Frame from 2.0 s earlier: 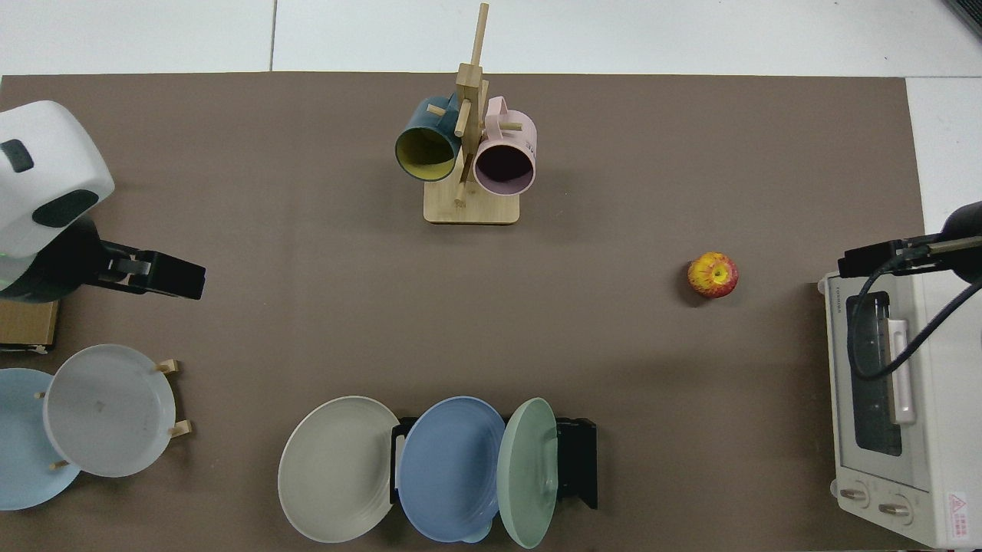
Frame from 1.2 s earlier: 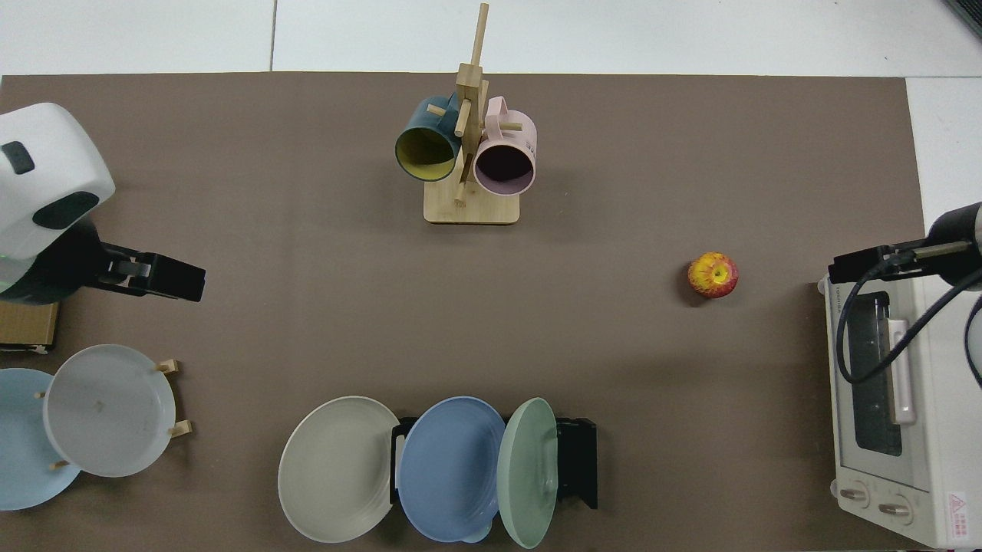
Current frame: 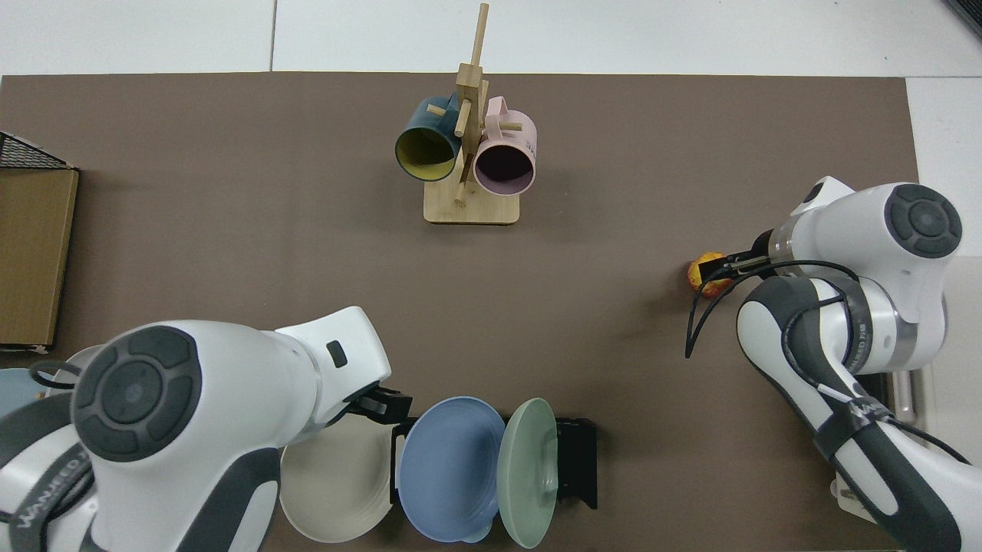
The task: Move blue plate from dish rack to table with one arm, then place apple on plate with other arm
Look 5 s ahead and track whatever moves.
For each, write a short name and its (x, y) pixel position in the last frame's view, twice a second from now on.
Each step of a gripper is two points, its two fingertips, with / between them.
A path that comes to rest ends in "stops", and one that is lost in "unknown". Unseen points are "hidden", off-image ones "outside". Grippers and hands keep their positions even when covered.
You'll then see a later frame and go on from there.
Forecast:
blue plate: (453, 469) (453, 469) (453, 469) (457, 469) (441, 435) (424, 360) (432, 310) (440, 307) (452, 310) (480, 311) (486, 311)
red and yellow apple: (712, 274) (712, 274) (713, 274) (716, 272) (728, 251) (741, 233) (741, 231) (728, 238) (721, 242) (721, 243) (686, 255)
robot's left gripper: (395, 400)/(326, 378) (423, 444)/(362, 424) (446, 469)/(388, 451) (435, 466)/(411, 460) (403, 437)/(397, 435) (371, 345)/(365, 345) (395, 304)/(390, 304) (396, 301)/(391, 302) (412, 307)/(407, 308) (442, 304)/(428, 305) (439, 290)/(408, 289)
robot's right gripper: (764, 264)/(709, 274) (749, 271)/(697, 278) (742, 269)/(691, 275) (733, 268)/(692, 273) (743, 240)/(702, 245) (759, 224)/(715, 230) (758, 220)/(713, 229) (738, 232)/(693, 241) (740, 233)/(694, 242) (740, 235)/(694, 243) (728, 243)/(682, 248)

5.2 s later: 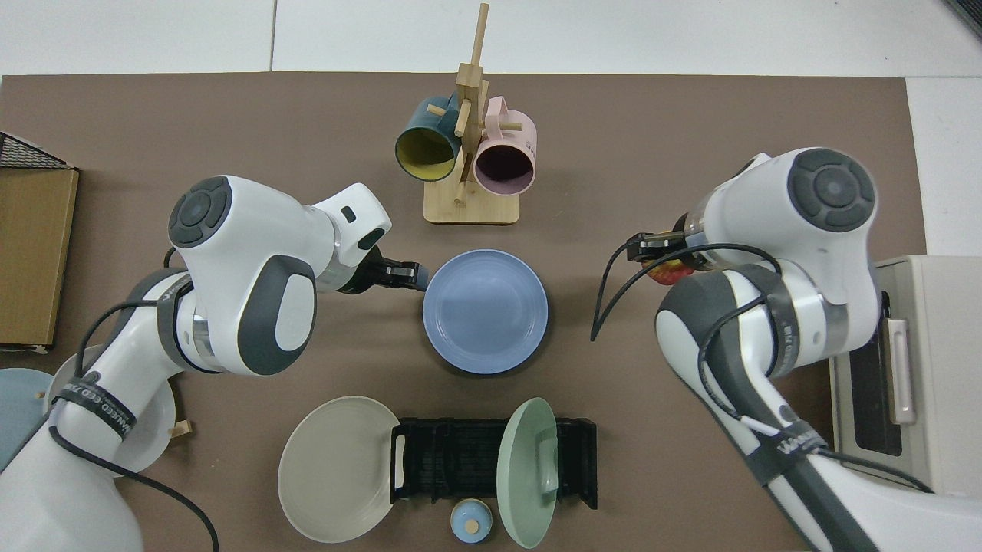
red and yellow apple: (671, 259) (569, 297) hidden hidden hidden hidden (488, 322) stops
robot's left gripper: (427, 285)/(395, 282) (371, 281)/(316, 270) (316, 317)/(238, 302) (282, 316)/(200, 302) (266, 312)/(183, 300) (236, 302)/(151, 294) (203, 297)/(113, 290) (210, 285)/(120, 276) (196, 282)/(106, 275) (182, 282)/(90, 277) (181, 283)/(89, 278)
robot's right gripper: (692, 253)/(645, 254) (593, 292)/(546, 287) (515, 329)/(472, 320) (513, 321)/(470, 313) (510, 320)/(468, 314) (517, 320)/(463, 312) (562, 291)/(504, 282) (703, 250)/(638, 250) (827, 277)/(754, 282) (878, 295)/(798, 302) (899, 299)/(815, 307)

